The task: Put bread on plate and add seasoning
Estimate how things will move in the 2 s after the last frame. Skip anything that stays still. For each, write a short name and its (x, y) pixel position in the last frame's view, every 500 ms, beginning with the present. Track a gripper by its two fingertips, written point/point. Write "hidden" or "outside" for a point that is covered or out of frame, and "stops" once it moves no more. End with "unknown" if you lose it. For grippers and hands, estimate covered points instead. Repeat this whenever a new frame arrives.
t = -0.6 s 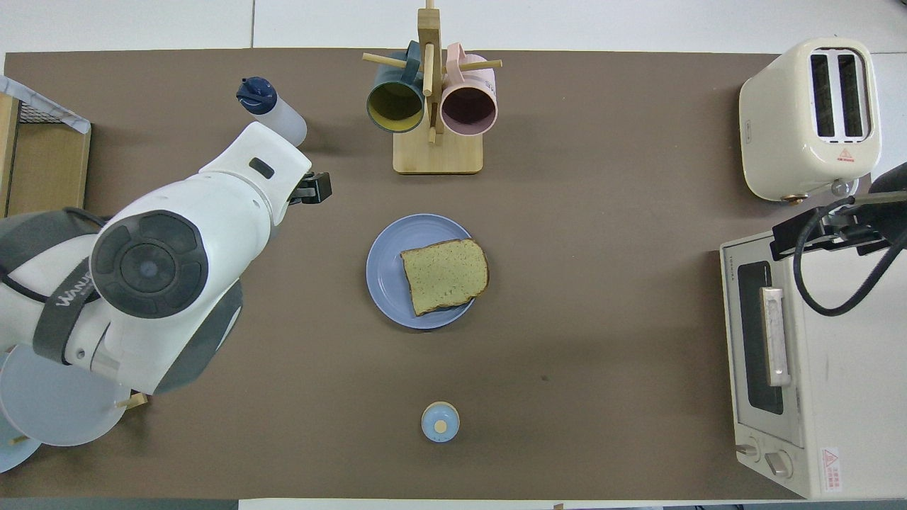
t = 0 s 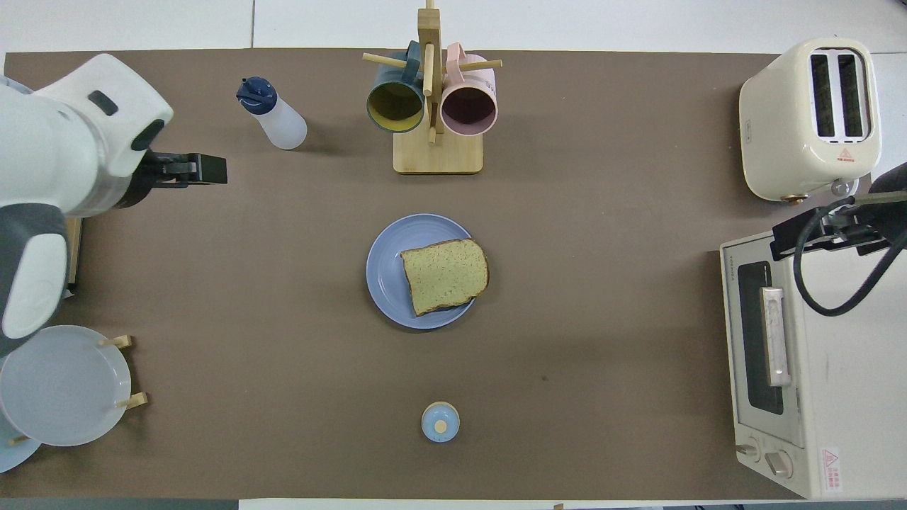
robot's left gripper: (214, 172)/(136, 175) (108, 201)/(27, 196) (89, 217)/(8, 211) (120, 232)/(41, 228) (135, 234)/(58, 237)

